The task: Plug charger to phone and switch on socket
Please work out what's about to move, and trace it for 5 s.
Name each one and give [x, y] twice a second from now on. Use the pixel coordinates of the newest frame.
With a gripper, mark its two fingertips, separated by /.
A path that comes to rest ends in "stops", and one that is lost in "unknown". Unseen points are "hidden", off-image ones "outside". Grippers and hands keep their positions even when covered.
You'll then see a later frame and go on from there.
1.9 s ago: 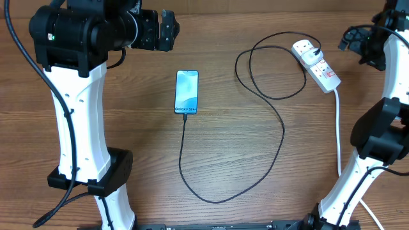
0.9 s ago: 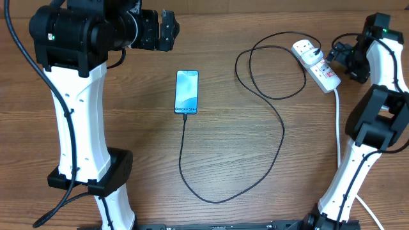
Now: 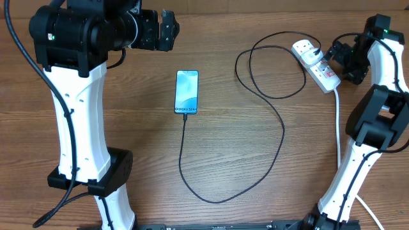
robot's right gripper: [325, 60]/[346, 76] [325, 61]/[346, 78] [324, 61]/[345, 77] [321, 66]/[343, 82] [359, 44]/[386, 68] [347, 53]/[382, 77] [320, 108]/[357, 126] [319, 123]/[357, 140] [316, 118]/[353, 136] [316, 114]/[352, 129] [302, 122]/[334, 128]

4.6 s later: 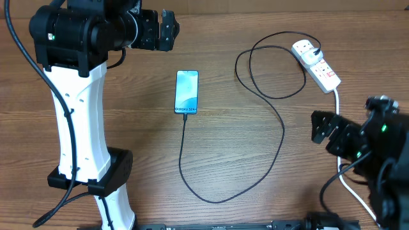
robot's right gripper: [315, 115]/[349, 129] [301, 123]/[332, 128] [295, 127]/[324, 128] [293, 127]/[321, 126] [291, 128]/[322, 124] [290, 129]/[322, 126] [290, 130]/[325, 125] stops

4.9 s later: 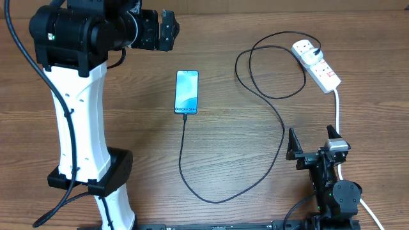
robot's left gripper: [134, 26]/[175, 29] [135, 26]/[175, 30] [147, 45]/[182, 44] [134, 70]/[169, 70] [116, 99]/[150, 95] [116, 105]/[150, 101] [119, 113]/[152, 110] [121, 120]/[154, 121] [118, 129]/[152, 131] [117, 132]/[151, 135] [120, 131]/[153, 135]

